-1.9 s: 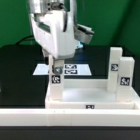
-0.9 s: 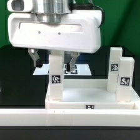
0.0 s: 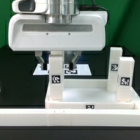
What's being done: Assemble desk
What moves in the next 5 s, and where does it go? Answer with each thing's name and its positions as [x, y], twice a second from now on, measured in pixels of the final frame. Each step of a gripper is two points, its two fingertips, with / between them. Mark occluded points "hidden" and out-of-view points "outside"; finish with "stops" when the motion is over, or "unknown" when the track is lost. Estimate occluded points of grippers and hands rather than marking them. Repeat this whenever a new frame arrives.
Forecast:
gripper: [47, 70]/[69, 69] [51, 69]/[63, 69] [50, 69]/[62, 70] [51, 69]/[60, 71] [54, 68]/[59, 72] [55, 68]/[59, 73] [49, 67]/[65, 73] [46, 68]/[70, 73] [42, 69]/[70, 71] [41, 70]/[70, 70] [46, 70]/[64, 70]

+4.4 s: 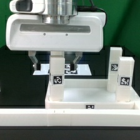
gripper: [41, 70]/[70, 70] [46, 70]/[64, 70] [49, 70]/[61, 70] [50, 69]/[61, 71] [51, 69]/[59, 72] [53, 69]/[56, 73] [55, 69]/[56, 73] [51, 68]/[61, 75] [46, 68]/[66, 73] [42, 69]/[68, 72] [39, 70]/[68, 71]

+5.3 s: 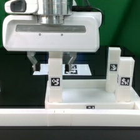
white desk leg: [55, 80] [52, 79] [52, 79] [53, 79] [55, 79] stops
gripper: [41, 70]/[65, 71] [46, 71]/[59, 71] [47, 70]/[58, 72] [49, 69]/[56, 72] [53, 69]/[57, 72] [51, 68]/[63, 74] [49, 69]/[70, 73] [45, 71]/[72, 73] [42, 72]/[71, 72] [47, 72]/[64, 72] [49, 72]/[62, 72]

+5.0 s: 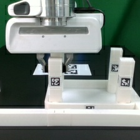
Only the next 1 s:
white desk leg: [55, 80] [49, 79] [48, 78]
white desk top with attached legs: [89, 95] [85, 96] [84, 96]
gripper: [49, 72]/[62, 72] [44, 71]/[56, 72] [41, 70]/[57, 72]

